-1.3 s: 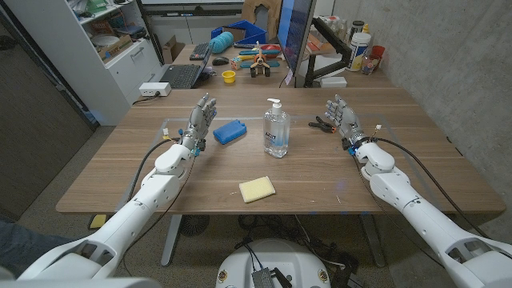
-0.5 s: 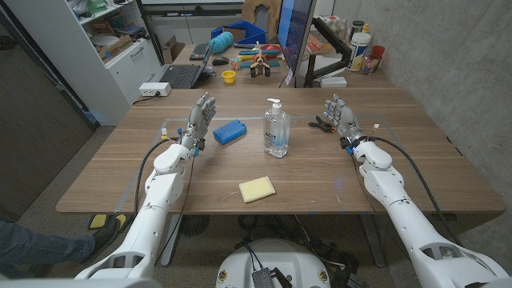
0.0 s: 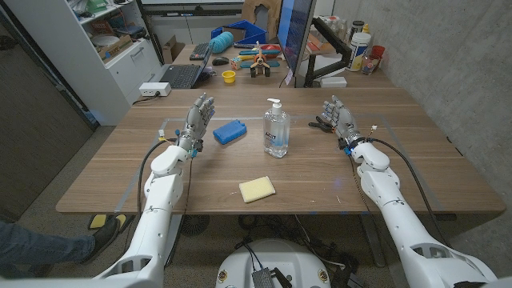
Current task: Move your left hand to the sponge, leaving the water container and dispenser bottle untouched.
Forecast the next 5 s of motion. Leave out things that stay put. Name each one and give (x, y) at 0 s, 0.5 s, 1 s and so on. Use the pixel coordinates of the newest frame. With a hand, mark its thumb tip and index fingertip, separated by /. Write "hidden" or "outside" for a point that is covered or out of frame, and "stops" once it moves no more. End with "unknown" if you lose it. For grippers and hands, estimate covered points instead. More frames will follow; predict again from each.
left robot hand: (205, 94)/(212, 98) (206, 91)/(213, 94) (207, 89)/(215, 90) (208, 86)/(216, 86) (213, 86)/(220, 85) (219, 86)/(225, 84) (225, 87)/(231, 83) (231, 88)/(237, 83) (235, 89)/(242, 83) (238, 90)/(246, 82) (241, 92)/(248, 83)

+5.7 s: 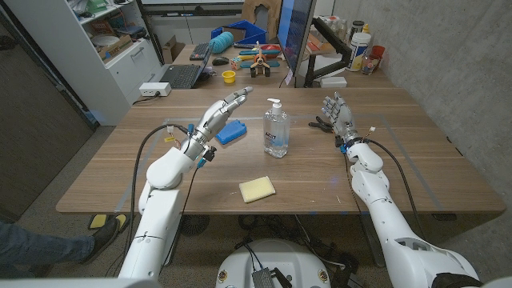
left robot hand: (246, 98)/(253, 89) (249, 102)/(255, 92) (252, 107)/(258, 96) (257, 115)/(261, 101) (261, 120)/(264, 104) (264, 126)/(267, 107) (268, 133)/(270, 111) (272, 140)/(273, 116) (275, 148)/(276, 124) (276, 155)/(277, 130) (277, 161)/(277, 135)

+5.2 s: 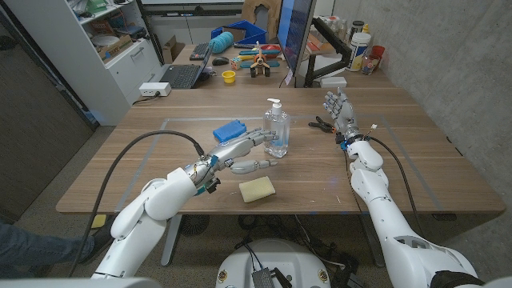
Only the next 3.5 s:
left robot hand: (277, 162)/(277, 137) (277, 167)/(276, 141) (276, 171)/(278, 145) (276, 175)/(280, 149) (276, 178)/(280, 153) (276, 181)/(279, 157) (275, 185)/(279, 162) (275, 189)/(278, 165)

